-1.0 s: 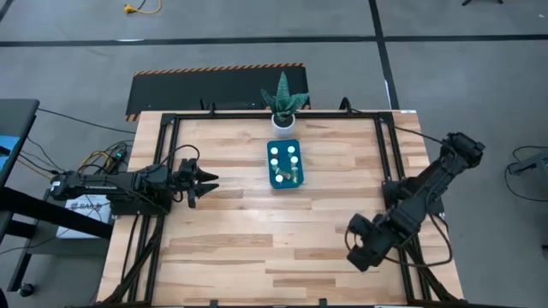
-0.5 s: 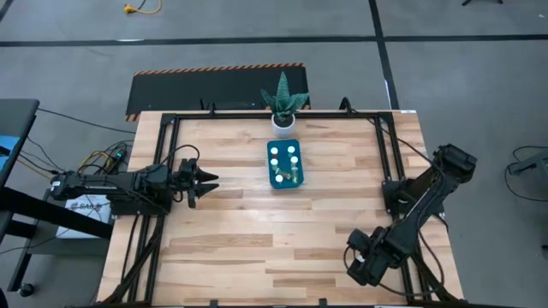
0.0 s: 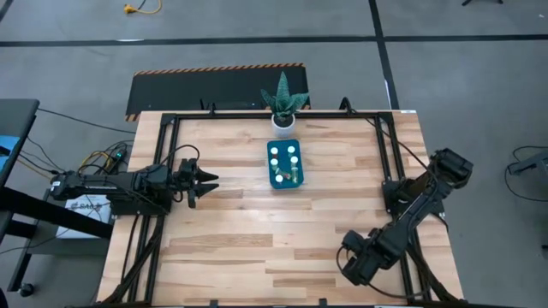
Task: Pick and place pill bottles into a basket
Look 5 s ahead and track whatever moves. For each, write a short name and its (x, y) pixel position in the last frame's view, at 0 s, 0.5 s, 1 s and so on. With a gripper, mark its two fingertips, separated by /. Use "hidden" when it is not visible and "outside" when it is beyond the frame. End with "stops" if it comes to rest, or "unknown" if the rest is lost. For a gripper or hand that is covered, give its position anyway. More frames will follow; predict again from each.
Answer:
white-capped pill bottle: (355, 255) (336, 238) (304, 192) (287, 151) (284, 146) (284, 150) (284, 154) (284, 157) stops
robot's right gripper: (355, 265)/(361, 257) (340, 255)/(344, 249) (293, 197)/(296, 192) (283, 157)/(286, 152) (281, 152)/(284, 147) (281, 161)/(284, 156) (281, 163)/(284, 158) (278, 165)/(284, 156) (269, 157)/(275, 145) (287, 172)/(289, 157) (339, 201)/(335, 186)

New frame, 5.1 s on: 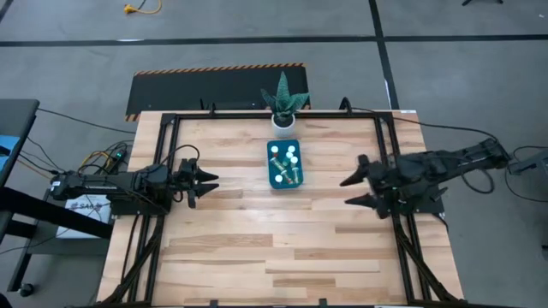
robot's right gripper: (345, 202)/(340, 186) (370, 210)/(360, 194) (379, 218)/(365, 204) (356, 219)/(347, 204) (350, 214)/(343, 200) stops

